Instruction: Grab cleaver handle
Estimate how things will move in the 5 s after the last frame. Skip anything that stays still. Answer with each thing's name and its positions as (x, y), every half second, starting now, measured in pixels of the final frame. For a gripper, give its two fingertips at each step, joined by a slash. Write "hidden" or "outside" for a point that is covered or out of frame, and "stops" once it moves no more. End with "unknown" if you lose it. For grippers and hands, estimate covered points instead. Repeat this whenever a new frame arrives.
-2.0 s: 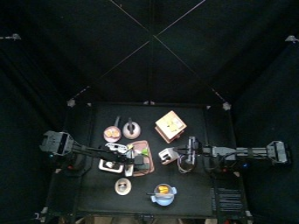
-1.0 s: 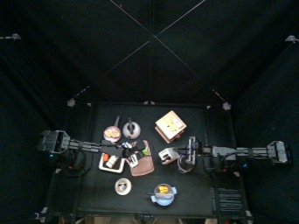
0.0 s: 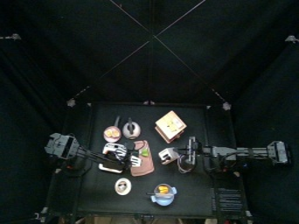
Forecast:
robot's left gripper: (133, 158)/(140, 160) (133, 158)/(142, 161) (133, 160)/(143, 162) (135, 162)/(144, 164) (128, 152)/(137, 156) (130, 148)/(135, 155) (128, 154)/(128, 165) (133, 159)/(131, 171) (136, 161)/(136, 172) (137, 153)/(137, 164) (138, 150)/(138, 162)
robot's right gripper: (175, 150)/(175, 150) (175, 151)/(175, 151) (175, 151)/(175, 151) (175, 151)/(175, 151) (175, 150)/(175, 150) (176, 150)/(176, 150) (176, 156)/(176, 156) stops

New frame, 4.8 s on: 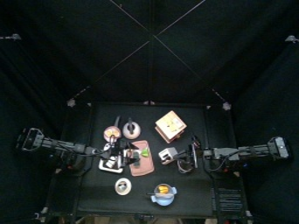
robot's left gripper: (137, 150)/(137, 162) (137, 147)/(138, 158) (132, 138)/(136, 150) (134, 155)/(134, 167) (139, 178)/(136, 189) (146, 186)/(142, 198) (150, 189)/(147, 200) (151, 190)/(149, 201) (152, 189)/(150, 200) (151, 189)/(150, 197) (151, 189)/(150, 196)

